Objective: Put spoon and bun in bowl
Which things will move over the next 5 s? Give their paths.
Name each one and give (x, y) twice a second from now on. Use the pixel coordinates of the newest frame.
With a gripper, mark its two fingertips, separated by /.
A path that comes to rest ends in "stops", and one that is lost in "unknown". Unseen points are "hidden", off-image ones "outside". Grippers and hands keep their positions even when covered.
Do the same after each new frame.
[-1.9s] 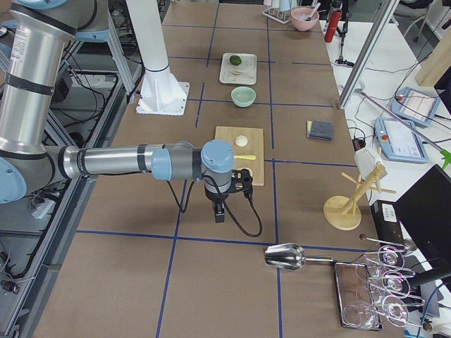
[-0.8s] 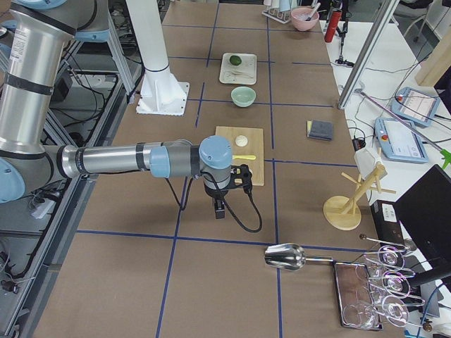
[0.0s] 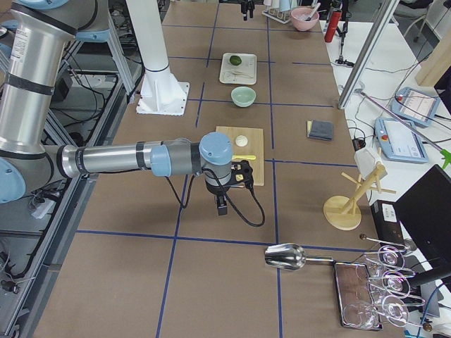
white spoon: (240, 73) (240, 73) (240, 73) (240, 73) (240, 73) (240, 73) (240, 74) (242, 79) (244, 84) (246, 89) (248, 91)
robot's left gripper: (250, 20)/(244, 22) (248, 45)/(244, 49) (246, 61)/(242, 68) (246, 67)/(242, 73) (246, 71)/(243, 76) (245, 73)/(243, 77) (244, 74)/(243, 75) (246, 75)/(245, 77) (251, 87)/(251, 88) stops

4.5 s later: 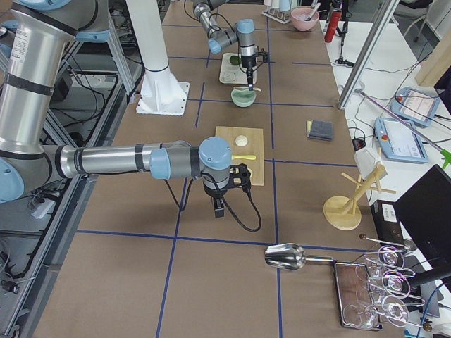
round white bun: (242, 141) hidden hidden hidden hidden (242, 141) (242, 139) (243, 137) (243, 124) (244, 106) (243, 98)
robot's left gripper: (251, 90)/(251, 91) (251, 88)/(250, 92) (250, 72)/(248, 77) (261, 42)/(258, 48) (262, 23)/(258, 30) stops
robot's right gripper: (215, 189)/(218, 212) (216, 183)/(218, 206) (228, 158)/(228, 180) (238, 132)/(237, 148) (238, 126)/(238, 140) (241, 130)/(241, 143) (242, 134)/(242, 143) (242, 137)/(243, 140) (243, 125)/(243, 126) (244, 97)/(244, 98) (243, 90)/(243, 91)

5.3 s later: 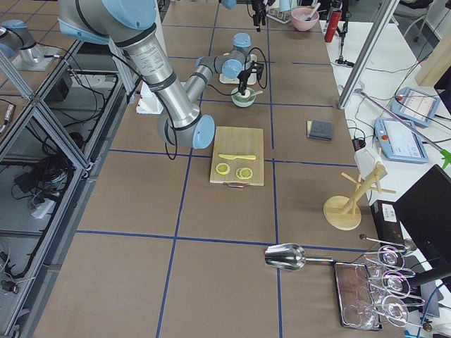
robot's left gripper: (262, 27)/(258, 32) (262, 27)/(258, 33) (262, 26)/(257, 32) (263, 16)/(255, 22) outside/(255, 1) outside outside outside outside outside/(243, 1) outside/(241, 2)
robot's right gripper: (244, 91)/(243, 95) (246, 86)/(243, 98) (245, 99)/(242, 113) (240, 135)/(241, 151) (237, 173)/(240, 193) (228, 199)/(234, 223) (226, 202)/(231, 226) (227, 202)/(232, 226) (228, 201)/(233, 225) (227, 204)/(232, 228) (233, 199)/(237, 223)

